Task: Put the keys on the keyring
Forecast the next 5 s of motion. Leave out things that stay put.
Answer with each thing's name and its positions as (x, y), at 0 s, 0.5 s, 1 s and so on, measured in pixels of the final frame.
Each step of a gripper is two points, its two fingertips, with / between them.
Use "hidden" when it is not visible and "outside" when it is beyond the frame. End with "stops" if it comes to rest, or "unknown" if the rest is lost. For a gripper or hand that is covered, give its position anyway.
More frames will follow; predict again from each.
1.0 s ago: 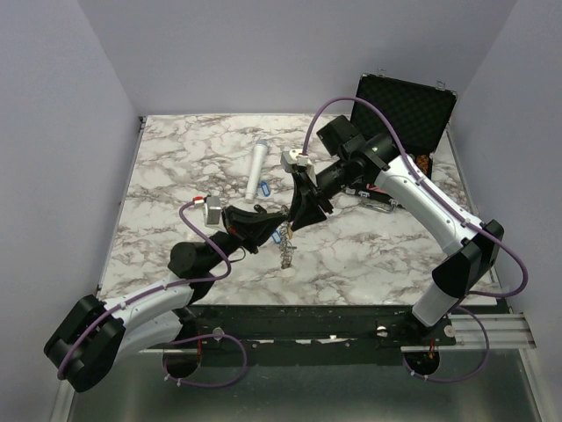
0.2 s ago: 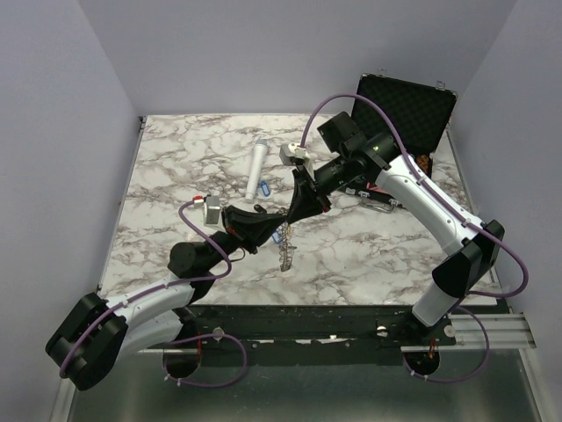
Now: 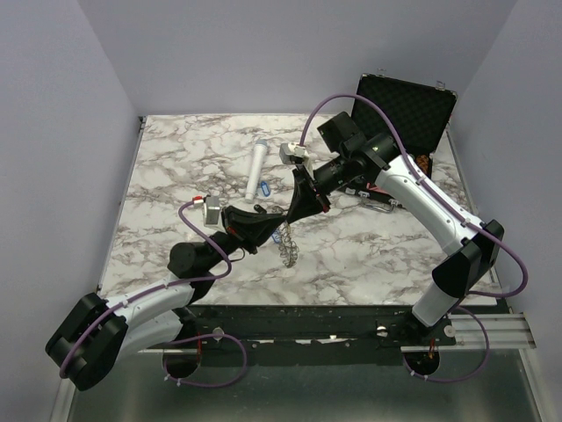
round metal keyring disc: (287, 244) (314, 232) (342, 221) (365, 212) (393, 217) (439, 244) (427, 249) (425, 256) stops
robot's left gripper: (284, 213)/(284, 213) (277, 210)/(280, 217) (244, 191)/(265, 208) (228, 206)/(255, 222) (222, 210)/(250, 227) (223, 210)/(250, 229) (222, 210)/(249, 229) (222, 210)/(250, 228) (194, 181)/(223, 187) (175, 191)/(208, 199) (175, 203)/(208, 210)
robot's right gripper: (286, 221)/(286, 221) (287, 224)/(287, 224) (326, 202)/(326, 202) (369, 190)/(369, 190) (409, 200)/(409, 200) (449, 231)/(449, 231) (426, 227)/(426, 227) (404, 235)/(414, 226) (390, 159)/(414, 145) (393, 129)/(415, 130) (392, 134)/(412, 137)

